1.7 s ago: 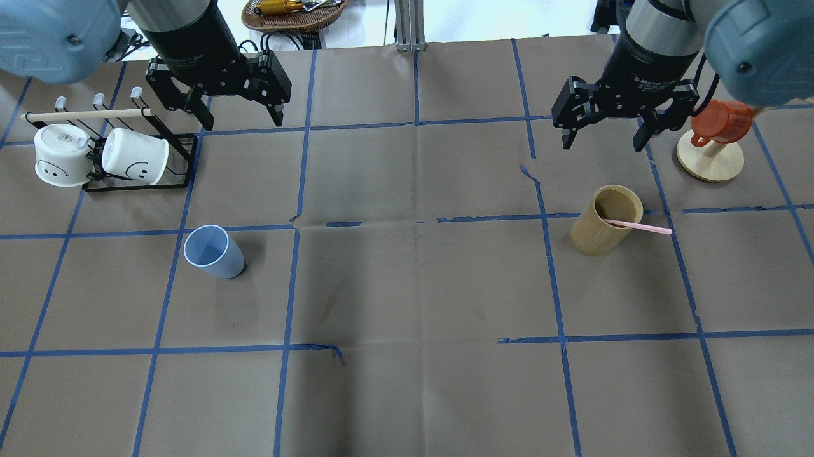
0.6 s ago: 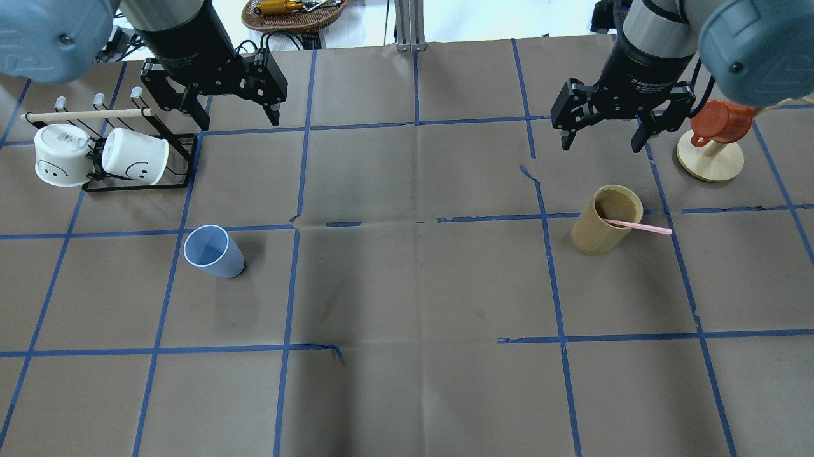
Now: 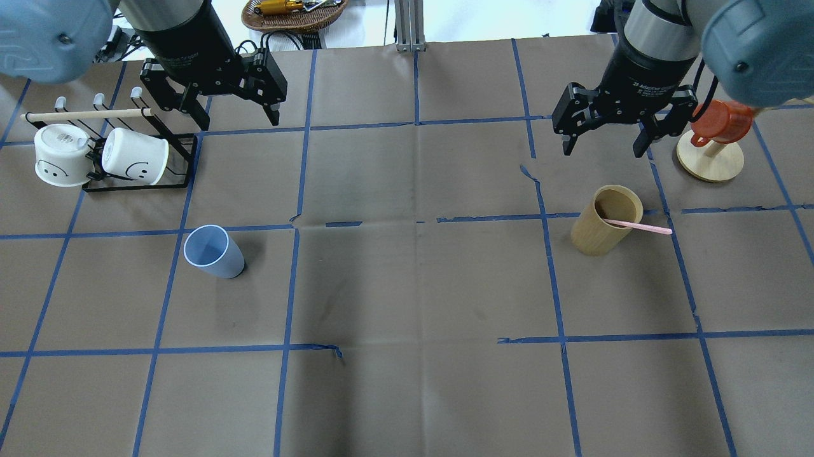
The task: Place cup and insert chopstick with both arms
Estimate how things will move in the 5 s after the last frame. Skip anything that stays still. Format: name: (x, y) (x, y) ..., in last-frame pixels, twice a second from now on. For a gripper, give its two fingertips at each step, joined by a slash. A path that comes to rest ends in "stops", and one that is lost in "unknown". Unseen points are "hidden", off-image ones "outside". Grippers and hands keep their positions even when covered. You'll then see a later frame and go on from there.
light blue cup: (214, 251) (214, 251) (214, 251) (214, 251) (214, 251) (214, 251) (214, 251) (230, 238) (291, 217) (386, 204) (411, 205)
robot's left gripper: (210, 125)/(274, 120) (203, 126)/(267, 120) (189, 183)/(246, 175) (189, 220)/(239, 215) (199, 237)/(247, 233) (207, 248)/(253, 245) (223, 253)/(242, 252) (236, 238)/(239, 238) (321, 209)/(323, 209) (411, 200)/(414, 200) (425, 209)/(430, 209)

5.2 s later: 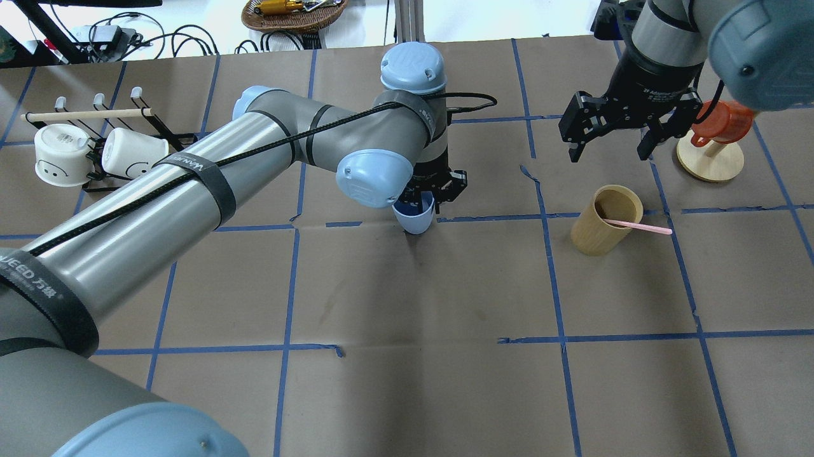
pink chopstick: (631, 225) (631, 225) (631, 225) (631, 225) (631, 225) (632, 223) (637, 214) (654, 198) (668, 164) (608, 153) (528, 150)
robot's left gripper: (419, 205)/(437, 204) (369, 168)/(423, 160) (268, 147)/(329, 138) (221, 151)/(285, 143) (218, 153)/(282, 147) stops
robot's right gripper: (580, 159)/(642, 157) (590, 185)/(646, 176) (603, 199)/(656, 186) (608, 226)/(660, 213) (630, 238)/(674, 227) (653, 237)/(660, 235) (657, 230)/(663, 229) (680, 213)/(686, 211) (701, 174)/(708, 173) (635, 165)/(642, 164) (537, 161)/(544, 160)

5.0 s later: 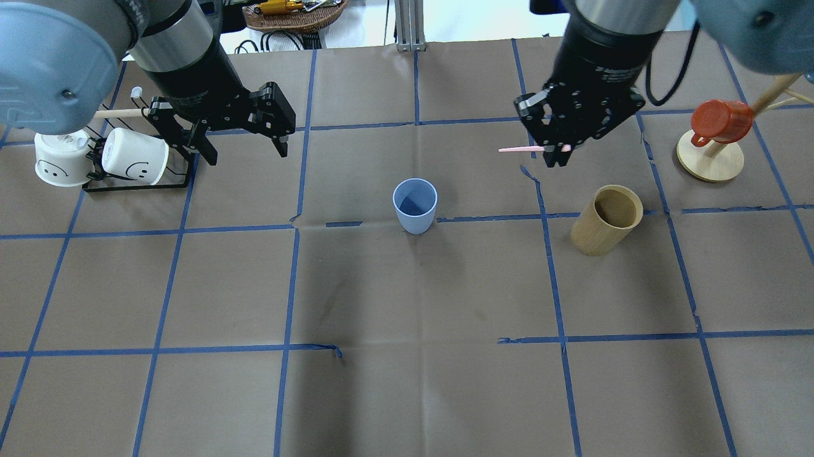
pink chopstick: (533, 149) (474, 166) (431, 180) (427, 187) (422, 195) (425, 206) stops
robot's right gripper: (550, 161)/(557, 160) (447, 171)/(454, 171) (430, 195)/(436, 195) (425, 202)/(431, 202) (423, 211)/(429, 211) (404, 204)/(452, 200) (431, 140)/(496, 140) (515, 122)/(586, 124) (557, 150)/(628, 155) (562, 161)/(633, 165) (562, 163)/(633, 167)

